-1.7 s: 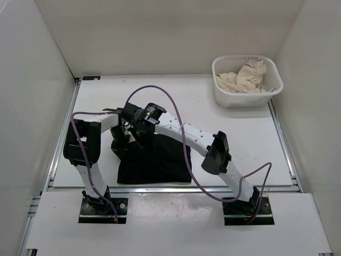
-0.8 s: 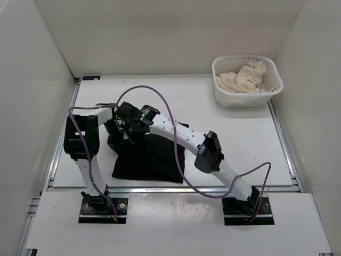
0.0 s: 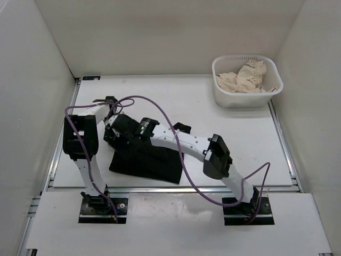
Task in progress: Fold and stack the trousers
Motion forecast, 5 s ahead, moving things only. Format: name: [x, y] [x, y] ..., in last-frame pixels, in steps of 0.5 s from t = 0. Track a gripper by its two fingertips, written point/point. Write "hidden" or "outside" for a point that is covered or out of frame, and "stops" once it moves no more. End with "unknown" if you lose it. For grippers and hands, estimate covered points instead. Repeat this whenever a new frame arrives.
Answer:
black trousers: [150, 154] [150, 154] [150, 154] [150, 154] [149, 151] [146, 149] [143, 151] [144, 151] [157, 142] [164, 137] [165, 136]
robot's left gripper: [114, 146]/[122, 146] [104, 134]/[114, 134] [146, 131]/[158, 139] [158, 152]/[166, 161] [158, 135]/[158, 135] [126, 123]/[126, 123] [114, 125]/[126, 126] [102, 157]/[113, 155] [122, 142]/[122, 142] [117, 119]/[128, 118] [149, 120]/[155, 121]
robot's right gripper: [123, 156]/[134, 143] [135, 144]/[148, 130] [187, 150]/[203, 152] [189, 152]/[202, 158] [173, 165]/[187, 167] [167, 161]/[173, 162] [163, 158]/[175, 159] [165, 144]/[174, 147] [185, 141]/[185, 142] [195, 138]/[200, 140] [194, 139]/[201, 143]

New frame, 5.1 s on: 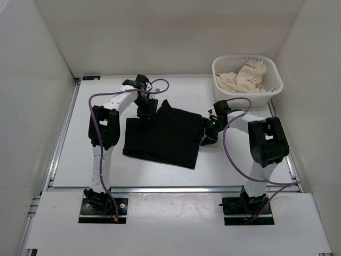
black trousers: [165, 136] [165, 136] [165, 137] [153, 141] [143, 145] [130, 143] [121, 147] [120, 146] [158, 132] [162, 135] [163, 135]
robot's left gripper: [149, 122]/[155, 122] [150, 128]/[155, 128] [154, 130]/[154, 130] [138, 129]/[138, 129] [127, 142]/[127, 142] [115, 120]/[115, 120] [102, 163]/[102, 163] [101, 156]/[101, 156] [138, 121]/[138, 121] [135, 125]/[135, 125] [126, 126]/[135, 125]
robot's right gripper: [194, 141]/[201, 144] [194, 141]/[201, 145] [193, 141]/[202, 146] [190, 142]/[201, 148] [174, 144]/[186, 148] [171, 142]/[183, 146] [155, 140]/[168, 142] [143, 147]/[144, 147] [176, 135]/[177, 135] [186, 146]/[201, 150] [185, 138]/[198, 143]

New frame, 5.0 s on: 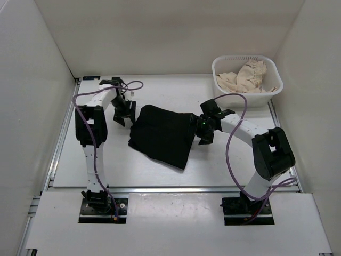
black trousers: [163, 135] [162, 135] [162, 132] [162, 132] [162, 132] [161, 133] [160, 133] [159, 139] [158, 141] [159, 140] [160, 137]
robot's left gripper: [126, 126]/[135, 125] [128, 139]/[138, 136] [137, 134]/[137, 134] [137, 125]/[144, 122] [117, 123]/[124, 119] [127, 135]/[137, 132] [132, 135]/[132, 135] [126, 151]/[126, 151] [114, 165]/[123, 163] [117, 148]/[125, 146] [119, 170]/[127, 168]
robot's right gripper: [185, 138]/[198, 143] [185, 128]/[196, 136] [185, 128]/[189, 131] [185, 129]/[188, 132] [185, 130]/[187, 132] [184, 130]/[187, 132] [184, 130]/[187, 132] [183, 132]/[186, 134] [185, 129]/[194, 134] [181, 125]/[184, 125] [180, 121]/[180, 121]

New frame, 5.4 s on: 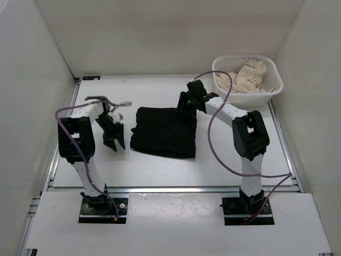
black trousers: [165, 132] [165, 132] [165, 132] [163, 134] [163, 134] [163, 135] [163, 135] [162, 137] stops
robot's left gripper: [117, 151]/[125, 148] [131, 104]/[140, 101] [139, 110]/[144, 108] [143, 113]/[143, 113] [143, 114]/[143, 114] [142, 116]/[142, 116] [140, 117]/[140, 117] [136, 112]/[136, 112] [129, 115]/[139, 113] [120, 115]/[131, 112] [131, 124]/[131, 124]
robot's right gripper: [175, 112]/[183, 114] [135, 132]/[143, 127] [133, 141]/[141, 135] [133, 150]/[140, 143] [131, 151]/[138, 143] [127, 155]/[134, 146] [133, 153]/[133, 153] [134, 155]/[134, 155] [130, 161]/[137, 152] [141, 147]/[151, 139] [126, 162]/[132, 154]

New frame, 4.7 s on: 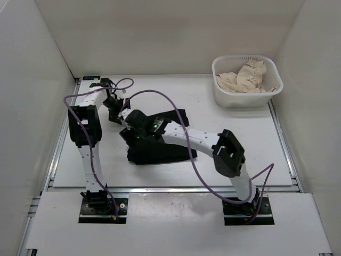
robot's left gripper: [122, 124]/[133, 121] [131, 124]/[131, 124] [132, 123]/[132, 123] [129, 118]/[129, 118] [126, 123]/[135, 120] [114, 113]/[127, 111] [127, 136]/[132, 134] [132, 124]/[137, 123] [110, 124]/[123, 119] [60, 131]/[80, 124] [54, 133]/[74, 126]
robot's right gripper: [130, 148]/[139, 139] [128, 163]/[134, 154] [131, 157]/[132, 157] [135, 158]/[135, 158] [130, 166]/[137, 156] [165, 124]/[179, 122] [182, 149]/[193, 150] [175, 148]/[182, 150] [200, 129]/[214, 134] [233, 126]/[251, 133] [235, 121]/[253, 128]

